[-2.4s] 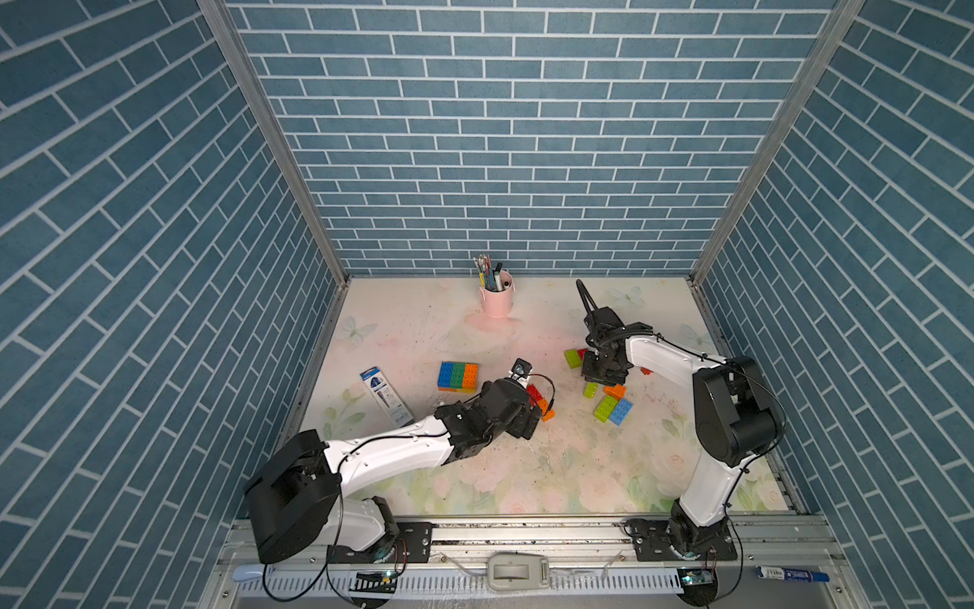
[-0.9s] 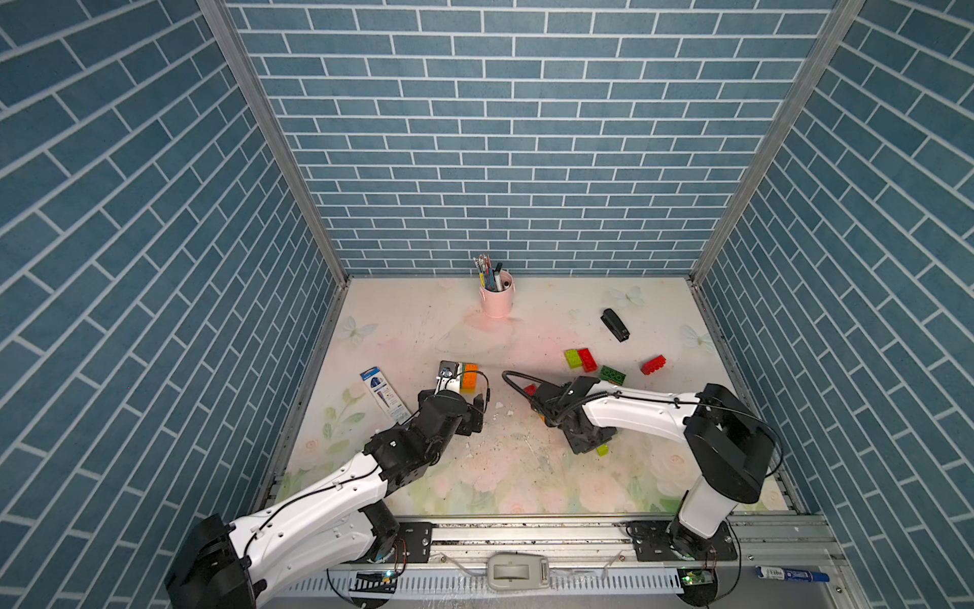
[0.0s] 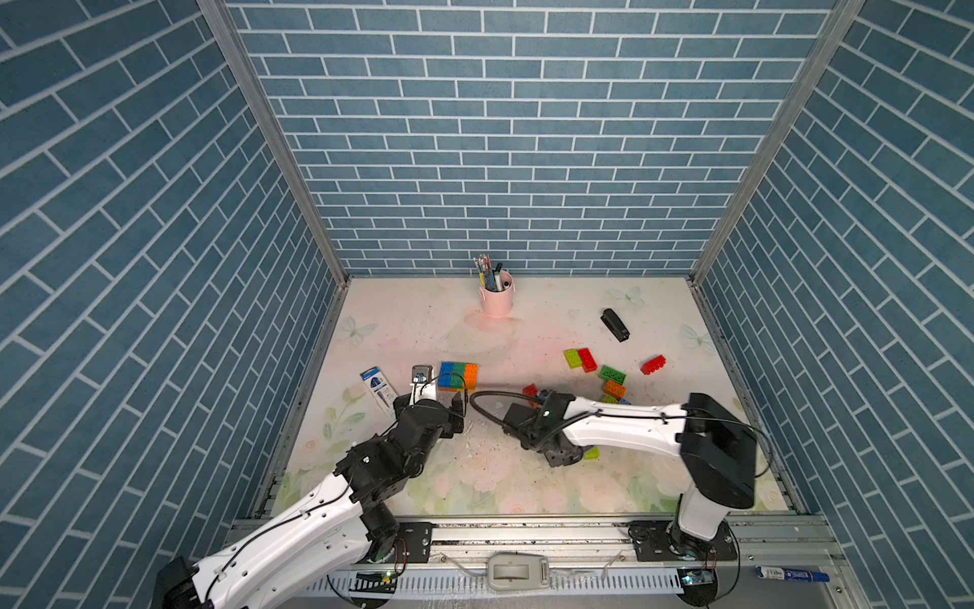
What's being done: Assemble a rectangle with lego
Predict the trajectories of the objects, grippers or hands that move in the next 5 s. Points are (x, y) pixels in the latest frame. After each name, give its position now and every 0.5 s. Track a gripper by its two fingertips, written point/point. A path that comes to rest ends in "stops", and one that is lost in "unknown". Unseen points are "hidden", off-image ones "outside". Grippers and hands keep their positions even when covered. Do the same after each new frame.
lime green lego brick: (587, 452) (590, 452) hidden (574, 435) (570, 435) (569, 435) (573, 437) (571, 430) (549, 397) stops
robot's left gripper: (421, 393)/(460, 395) (459, 407)/(496, 419) (461, 403)/(498, 416) (464, 401)/(501, 413) (468, 399)/(505, 412) (467, 398)/(504, 412) (466, 399)/(502, 411) (442, 387)/(479, 392) (448, 390)/(483, 395) stops
robot's right gripper: (566, 447)/(584, 438) (578, 446)/(599, 451) (545, 437)/(564, 443) (562, 435)/(594, 433) (551, 432)/(581, 427) (554, 433)/(580, 428) (555, 433)/(580, 428) (561, 434)/(582, 423) (537, 397)/(556, 385) stops

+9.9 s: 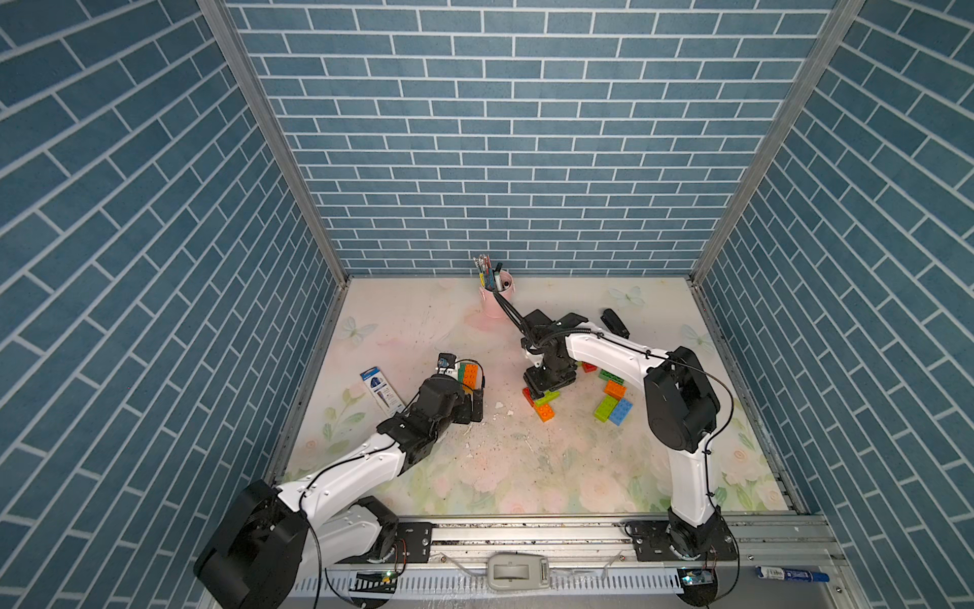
lime green lego brick: (546, 397) (546, 397) (547, 398) (548, 399) hidden hidden hidden (563, 401) (563, 402) (562, 402) (584, 417)
robot's left gripper: (446, 388)/(482, 392) (446, 389)/(482, 392) (445, 388)/(481, 392) (445, 389)/(481, 392) (445, 389)/(481, 392) (448, 389)/(482, 393) (464, 400)/(497, 408) stops
robot's right gripper: (533, 397)/(553, 388) (532, 398)/(552, 389) (532, 398)/(552, 389) (532, 398)/(552, 389) (529, 398)/(550, 389) (531, 393)/(552, 384) (550, 391)/(572, 384) (550, 399)/(571, 392) (548, 401)/(570, 394) (546, 400)/(568, 393) (568, 418)/(590, 411)

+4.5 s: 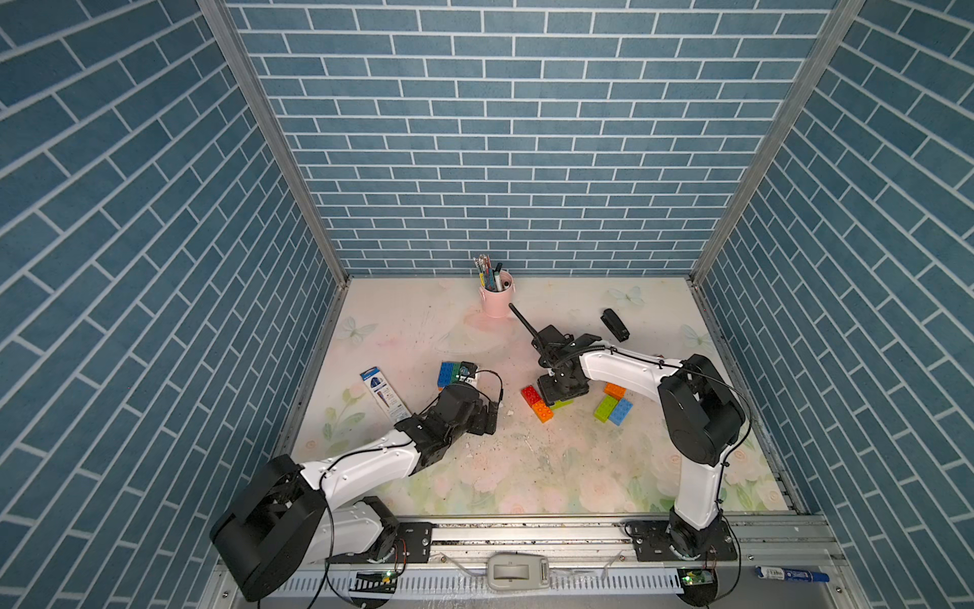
lime green lego brick: (562, 402) (584, 417) (589, 440) (587, 440) (586, 440) (586, 440) hidden hidden hidden (546, 399) (546, 399)
robot's right gripper: (546, 400)/(568, 393) (568, 418)/(590, 411) (566, 438)/(587, 429) (565, 442)/(590, 431) (567, 444)/(590, 435) (566, 443)/(589, 433) (552, 419)/(574, 409) (535, 404)/(555, 392) stops

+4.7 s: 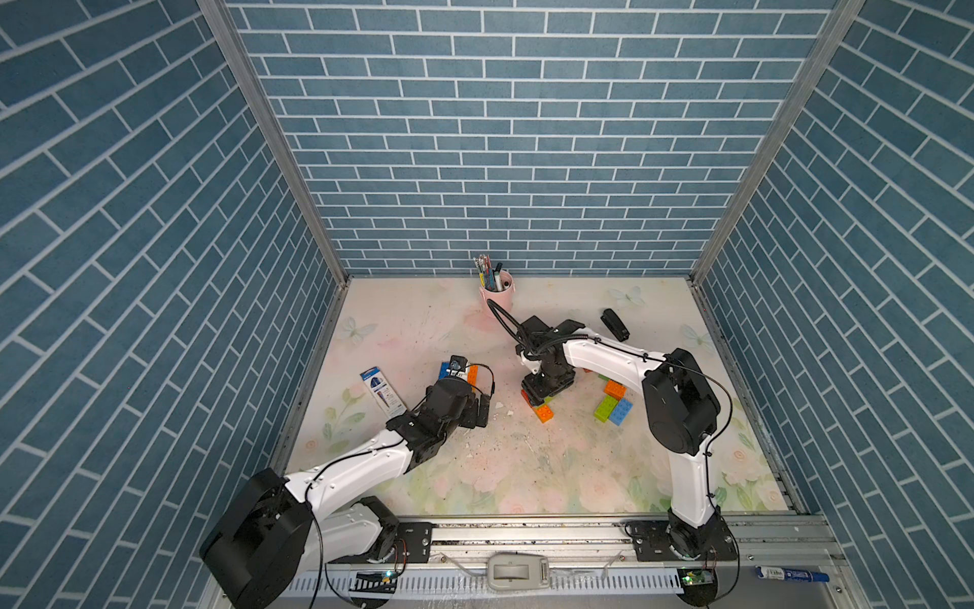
lime green lego brick: (546, 399) (546, 399) (546, 399) (546, 399) (546, 399) (546, 399) (546, 399) (546, 399) hidden (531, 413) hidden
red lego brick: (533, 394) (533, 394) (533, 394) (533, 394) (533, 394) (533, 394) (533, 394) (527, 402) (519, 413) (519, 413) hidden
orange lego brick: (543, 410) (544, 411) (545, 412) (545, 413) (545, 413) (545, 413) (545, 413) (541, 418) (536, 427) (536, 428) hidden
robot's left gripper: (450, 391)/(487, 398) (450, 391)/(487, 398) (450, 391)/(487, 398) (451, 391)/(487, 398) (451, 391)/(487, 398) (450, 391)/(486, 399) (449, 389)/(485, 397) (446, 389)/(483, 397) (445, 388)/(482, 395) (443, 389)/(480, 395) (506, 388)/(538, 415)
robot's right gripper: (533, 403)/(551, 391) (533, 403)/(551, 391) (533, 403)/(553, 392) (534, 403)/(553, 392) (534, 403)/(554, 391) (534, 403)/(554, 391) (534, 403)/(553, 391) (529, 410)/(546, 395) (523, 421)/(539, 404) (519, 421)/(543, 396) (593, 400)/(622, 399)

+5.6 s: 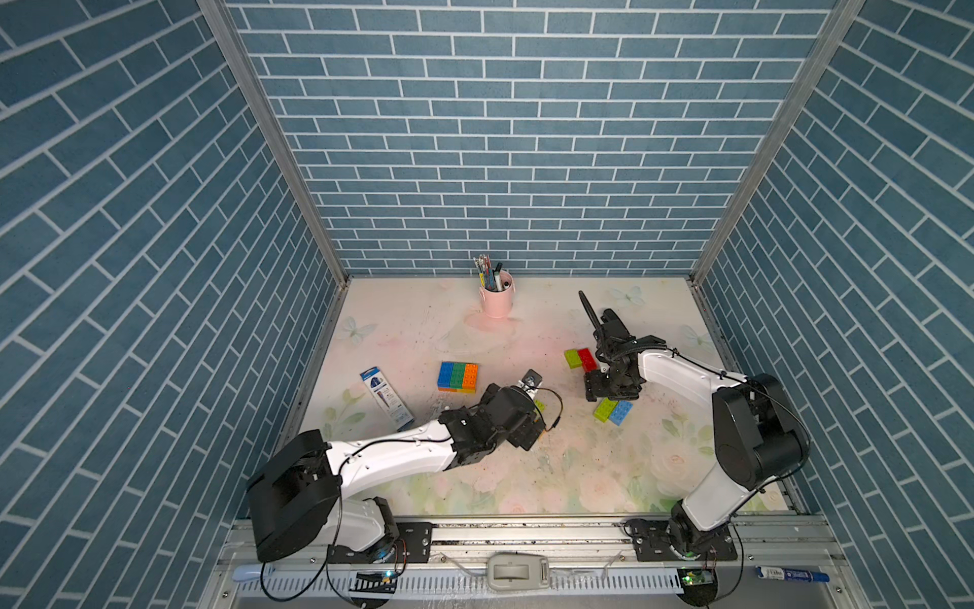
lime green lego brick: (604, 408) (599, 415) (595, 420) (593, 419) (590, 422) (589, 423) (590, 423) (590, 422) hidden hidden hidden
robot's left gripper: (507, 394)/(539, 419) (488, 391)/(523, 413) (481, 389)/(516, 408) (478, 391)/(513, 409) (477, 393)/(512, 410) (476, 393)/(512, 410) (474, 391)/(510, 408) (471, 391)/(506, 407) (432, 384)/(470, 386) (417, 403)/(456, 401) (414, 406)/(453, 403)
robot's right gripper: (588, 397)/(615, 396) (582, 405)/(609, 405) (578, 418)/(611, 414) (576, 419)/(605, 412) (575, 424)/(601, 416) (575, 426)/(600, 418) (577, 426)/(599, 418) (577, 425)/(600, 417) (551, 403)/(572, 391) (513, 393)/(529, 377) (515, 409)/(529, 391)

